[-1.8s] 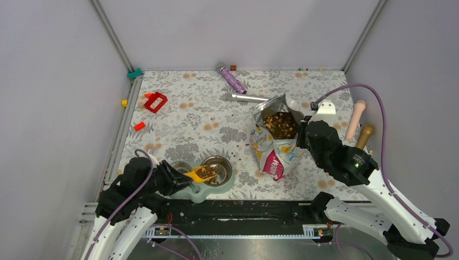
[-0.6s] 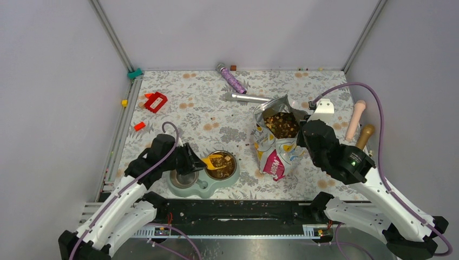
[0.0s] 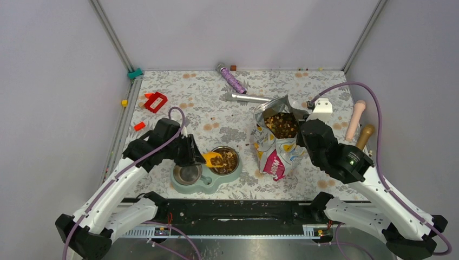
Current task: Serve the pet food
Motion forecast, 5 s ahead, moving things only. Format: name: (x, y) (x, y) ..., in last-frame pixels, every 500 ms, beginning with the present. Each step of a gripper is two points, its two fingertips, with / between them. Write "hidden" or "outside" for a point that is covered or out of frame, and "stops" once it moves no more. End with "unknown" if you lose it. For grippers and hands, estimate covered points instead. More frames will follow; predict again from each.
yellow plastic scoop: (210, 159) (206, 163) (234, 120) (251, 116) (262, 120) (267, 125) (273, 125) (277, 121) (272, 123) (270, 122) (268, 120)
robot's left gripper: (201, 163)/(205, 162) (197, 165)/(201, 164) (218, 127)/(222, 126) (246, 117)/(249, 116) (251, 123)/(256, 124) (263, 130)/(268, 131) (265, 132)/(268, 130) (258, 130)/(260, 129) (253, 133)/(255, 132) (250, 133)/(251, 131) (249, 132)/(249, 130)

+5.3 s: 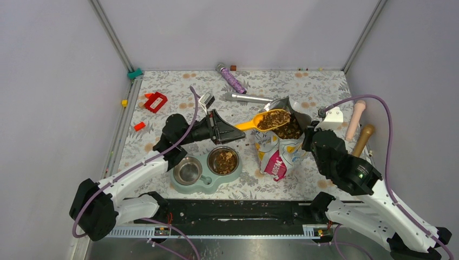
yellow plastic scoop: (265, 121) (255, 124) (241, 129) (230, 136) (224, 144) (220, 151) (211, 156) (206, 160) (205, 164) stops
robot's left gripper: (245, 134)/(245, 133) (235, 139)/(235, 138) (223, 145)/(222, 144) (213, 152)/(213, 151) (208, 161)/(208, 160) (205, 167)/(205, 166) (197, 172)/(198, 171) (194, 176)/(196, 174) (194, 177)/(197, 175) (195, 177)/(198, 175) (196, 174)/(200, 172)

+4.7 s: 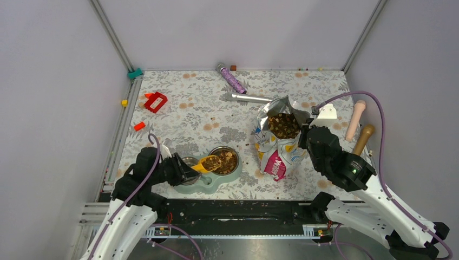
yellow plastic scoop: (207, 164) (208, 163) (210, 162) (211, 161) (209, 158) (210, 160) (210, 159) (213, 153) (216, 146) (224, 140) (243, 133)
robot's left gripper: (196, 176)/(199, 174) (196, 172)/(200, 170) (198, 170)/(202, 168) (203, 167)/(208, 166) (200, 162)/(205, 162) (203, 166)/(208, 165) (200, 166)/(205, 166) (200, 166)/(204, 166) (202, 161)/(207, 161) (213, 138)/(217, 138) (247, 119)/(251, 119)

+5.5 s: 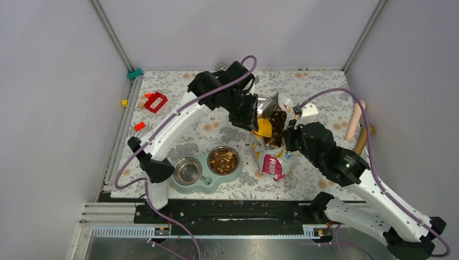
robot's left gripper: (251, 129)/(256, 129) (259, 137)/(264, 137) (261, 139)/(265, 139) (264, 139)/(266, 138) (258, 137)/(260, 136) (257, 141)/(259, 140) (247, 144)/(249, 143) (245, 146)/(246, 144) (244, 146)/(244, 145) (246, 146)/(246, 145) (241, 142)/(241, 141)

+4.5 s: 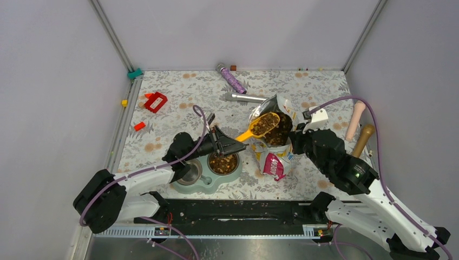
yellow plastic scoop: (260, 126) (256, 121) (253, 116) (238, 118) (225, 130) (216, 143) (211, 150) (210, 155) (210, 158) (207, 161) (195, 165)
robot's left gripper: (246, 146)/(246, 145) (241, 142)/(241, 141) (238, 139)/(237, 138) (227, 138)/(227, 137) (212, 154)/(212, 153) (205, 167)/(205, 165) (202, 170)/(203, 168) (201, 174)/(203, 172) (202, 177)/(204, 175) (199, 179)/(201, 177) (190, 183)/(192, 181)

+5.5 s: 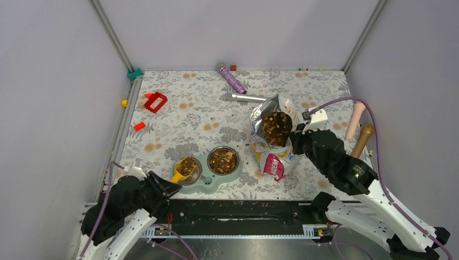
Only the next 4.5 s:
yellow plastic scoop: (183, 169) (179, 175) (181, 175) (179, 177) (178, 180) (177, 180) (177, 179) (177, 178) (181, 174) (178, 174)

